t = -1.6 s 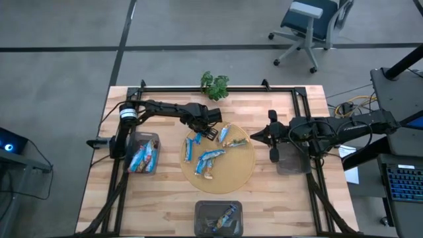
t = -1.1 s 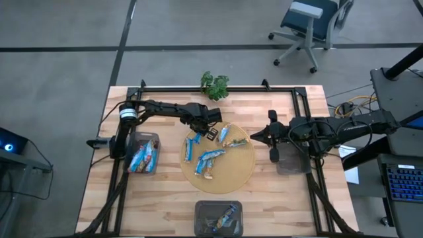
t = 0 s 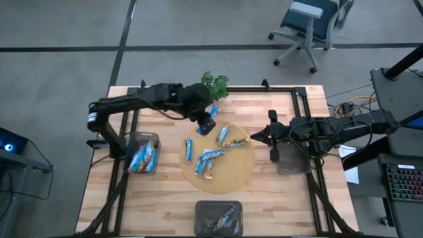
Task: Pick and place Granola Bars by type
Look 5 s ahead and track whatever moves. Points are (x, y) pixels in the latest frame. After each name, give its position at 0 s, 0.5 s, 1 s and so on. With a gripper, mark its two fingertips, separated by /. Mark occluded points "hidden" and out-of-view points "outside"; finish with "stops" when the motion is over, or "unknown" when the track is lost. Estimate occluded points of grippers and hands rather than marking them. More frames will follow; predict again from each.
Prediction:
blue granola bar: (208, 120) (210, 150) (211, 180) (214, 195) (215, 207) (214, 212) (217, 212) hidden hidden hidden (213, 209)
robot's left gripper: (210, 119)/(211, 121) (212, 153)/(212, 155) (213, 181)/(212, 184) (216, 195)/(216, 197) (214, 209)/(213, 210) (214, 213)/(214, 215) (220, 216)/(220, 218) (217, 215)/(217, 217) (215, 213)/(215, 215) (214, 212)/(214, 220) (223, 210)/(223, 211)

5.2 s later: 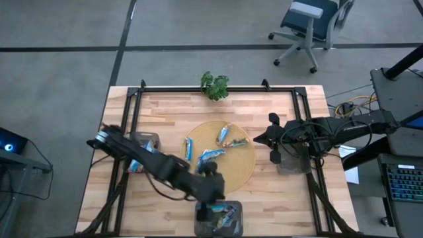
robot's left gripper: (224, 198)/(224, 198) (222, 179)/(222, 179) (218, 162)/(218, 162) (188, 139)/(188, 139) (175, 138)/(175, 138) (169, 141)/(169, 141) (160, 138)/(160, 138) (159, 137)/(159, 137) (159, 137)/(159, 137) stops
robot's right gripper: (253, 140)/(253, 140) (250, 139)/(250, 139) (248, 138)/(248, 138) (245, 133)/(245, 133) (229, 125)/(229, 125) (222, 125)/(222, 125) (228, 100)/(228, 100) (229, 109)/(230, 101) (231, 117)/(231, 103) (221, 132)/(219, 120) (216, 148)/(213, 138)

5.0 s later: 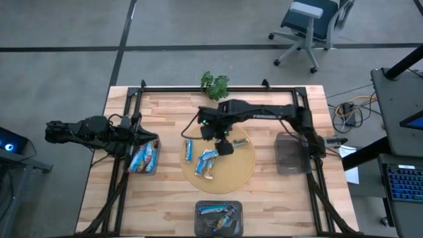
blue granola bar: (212, 154) (212, 154) (212, 154) (212, 154) (212, 154) (212, 154) (212, 154) (213, 166) (215, 191) (216, 209) (216, 213)
robot's right gripper: (216, 148)/(213, 138) (210, 156)/(208, 146) (209, 159)/(206, 150) (210, 160)/(208, 151) (210, 160)/(208, 152) (209, 157)/(208, 154) (209, 155)/(208, 153) (209, 169)/(208, 168) (216, 196)/(215, 195) (211, 213)/(211, 211) (213, 218)/(213, 216)

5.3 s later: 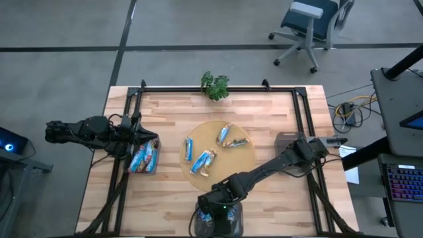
robot's left gripper: (162, 138)/(162, 138) (162, 138)/(162, 138) (162, 138)/(162, 138) (162, 138)/(162, 138) (162, 138)/(162, 138) (162, 138)/(162, 138) (164, 135)/(164, 135) (170, 123)/(169, 125) (175, 115)/(178, 125) (178, 114)/(185, 121) (182, 116)/(190, 124)
robot's right gripper: (215, 220)/(215, 218) (214, 225)/(214, 217) (211, 216)/(210, 212) (218, 183)/(218, 183) (225, 144)/(225, 144) (234, 134)/(234, 134) (250, 135)/(250, 135) (254, 134)/(254, 134) stops

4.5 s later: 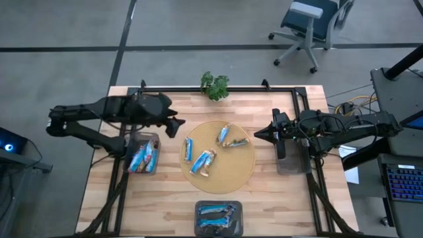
robot's left gripper: (178, 114)/(185, 121) (182, 116)/(190, 124) (181, 127)/(191, 133) (184, 135)/(194, 141) (180, 150)/(190, 153) (184, 155)/(194, 157) (184, 154)/(194, 155) (183, 152)/(193, 153) (185, 152)/(194, 153) (183, 152)/(192, 153) (186, 154)/(191, 154)

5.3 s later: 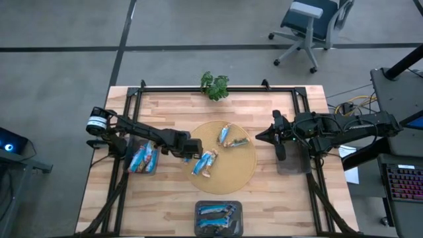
blue granola bar: (188, 151) (199, 144) (231, 118) (242, 115) (247, 115) (251, 116) stops
robot's left gripper: (187, 154)/(190, 155) (197, 148)/(199, 148) (229, 122)/(231, 124) (242, 120)/(243, 122) (247, 119)/(247, 121) (251, 120)/(251, 122) stops
robot's right gripper: (255, 137)/(255, 137) (255, 137)/(255, 137) (264, 132)/(264, 132) (269, 124)/(269, 123) (262, 123)/(262, 113) (256, 119)/(256, 106) (249, 118)/(250, 105) (247, 118)/(248, 105) (248, 116)/(249, 107) (248, 113)/(249, 110) (248, 113)/(248, 110)

